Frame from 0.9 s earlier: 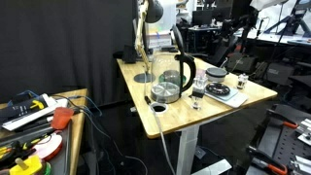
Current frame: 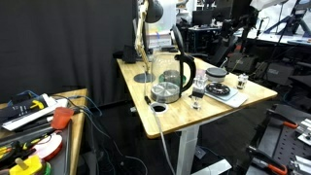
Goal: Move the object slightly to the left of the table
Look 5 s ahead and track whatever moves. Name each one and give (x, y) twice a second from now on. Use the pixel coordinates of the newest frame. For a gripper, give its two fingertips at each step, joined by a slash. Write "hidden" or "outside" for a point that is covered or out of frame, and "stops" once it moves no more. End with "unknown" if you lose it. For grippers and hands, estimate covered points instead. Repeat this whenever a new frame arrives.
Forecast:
black robot gripper: (224, 39)/(237, 42) (224, 39)/(237, 43) (221, 45)/(234, 47) (218, 50)/(231, 51) (213, 58)/(226, 57) (208, 66)/(220, 64) (203, 75)/(214, 70) (199, 82)/(209, 75) (196, 83)/(206, 76) (196, 84)/(204, 77) (196, 85)/(202, 79)

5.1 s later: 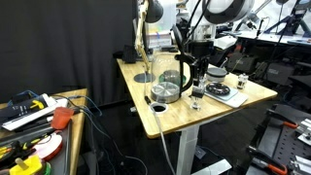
clear bottle with black band: (198, 92) (200, 89) (210, 85) (209, 84) (206, 84) (201, 84) (199, 86) (192, 87) (185, 89) (179, 90) (178, 92)
black robot gripper: (196, 85)/(201, 80) (198, 83)/(203, 78) (207, 77)/(213, 73) (205, 75)/(214, 73) (202, 75)/(212, 73) (196, 76)/(208, 75) (193, 77)/(207, 77) (186, 79)/(200, 79) (178, 81)/(192, 82) (173, 83)/(187, 84) (171, 84)/(187, 86)

